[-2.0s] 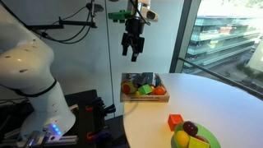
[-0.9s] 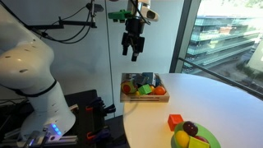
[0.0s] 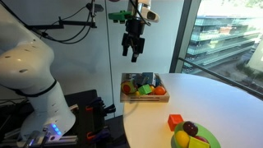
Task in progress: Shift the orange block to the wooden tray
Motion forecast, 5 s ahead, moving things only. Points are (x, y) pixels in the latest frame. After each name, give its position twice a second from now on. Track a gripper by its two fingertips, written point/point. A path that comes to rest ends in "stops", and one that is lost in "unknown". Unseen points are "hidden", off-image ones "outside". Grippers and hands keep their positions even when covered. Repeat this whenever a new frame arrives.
gripper: (133, 62)/(125, 56) (136, 70)/(129, 62) (146, 80)/(139, 71) (156, 87)/(147, 78) (157, 91)/(148, 81) (156, 92)/(148, 82) (159, 97)/(151, 87) (163, 103)/(156, 91) (169, 107)/(161, 95) (174, 112)/(166, 100) (177, 117)/(169, 104)

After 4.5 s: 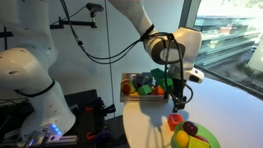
orange block: (175, 122) (175, 122) (175, 122) (175, 122) (175, 122) (175, 122) (175, 122) (175, 122) (176, 120) (177, 113) (175, 102)
green plate with toy fruit: (197, 141) (197, 141) (197, 141) (198, 142) (199, 144) (201, 145) stops
gripper: (174, 112)/(166, 100) (177, 117)/(169, 104) (180, 122)/(171, 108) (182, 126)/(173, 111) (182, 128)/(173, 112) (181, 126)/(173, 111) (181, 128)/(173, 112) (178, 127)/(173, 116) (178, 124)/(174, 116) (179, 116)/(175, 109) (177, 104)/(173, 98)

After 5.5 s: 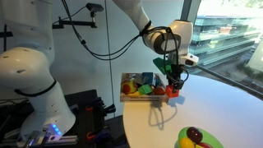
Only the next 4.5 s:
orange block: (172, 91) (167, 85) (164, 83) (160, 82) (155, 82) (155, 82) (157, 83) (159, 84) stops
gripper: (174, 93)/(170, 88) (169, 87)/(165, 82) (165, 83)/(162, 79) (162, 82)/(158, 79) (157, 83)/(153, 80) (155, 84)/(150, 79) (159, 80)/(151, 74) (159, 80)/(151, 73) (158, 78)/(149, 72) (157, 73)/(146, 66)

